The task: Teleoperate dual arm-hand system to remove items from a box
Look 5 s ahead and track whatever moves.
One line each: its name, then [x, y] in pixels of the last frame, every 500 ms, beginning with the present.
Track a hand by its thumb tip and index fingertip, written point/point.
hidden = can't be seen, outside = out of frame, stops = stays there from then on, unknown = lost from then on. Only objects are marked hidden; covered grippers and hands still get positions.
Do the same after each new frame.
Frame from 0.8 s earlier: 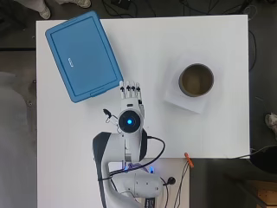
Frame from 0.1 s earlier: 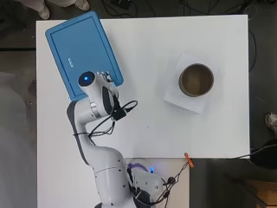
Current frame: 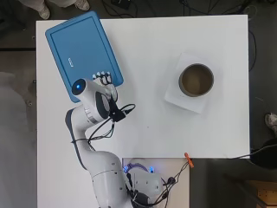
blue plastic lid: [84, 56] [84, 56] [84, 56] [80, 52] [65, 45] [56, 38] [54, 36] stops
clear plastic box: [86, 58] [86, 58] [86, 58] [81, 55] stops
five-fingered robot hand: [88, 92]/[94, 76] [86, 91]/[90, 75] [83, 90]/[86, 74] [74, 86]/[76, 76] [53, 82]/[47, 77] [44, 82]/[45, 77] [59, 87]/[67, 78] [74, 79]/[80, 68] [80, 70]/[84, 58] [80, 73]/[85, 62] [78, 76]/[83, 68]

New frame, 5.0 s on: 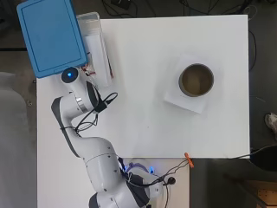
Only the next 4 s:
red snack packet: [86, 65] hidden hidden hidden [128, 79] [160, 87] [193, 88] [197, 82] [190, 78]
five-fingered robot hand: [78, 76]/[83, 68] [80, 68]/[87, 57] [83, 69]/[89, 61] [74, 75]/[79, 65] [111, 81]/[112, 73] [160, 93]/[163, 84] [195, 94]/[199, 84] [200, 89]/[203, 79] [194, 87]/[197, 76]

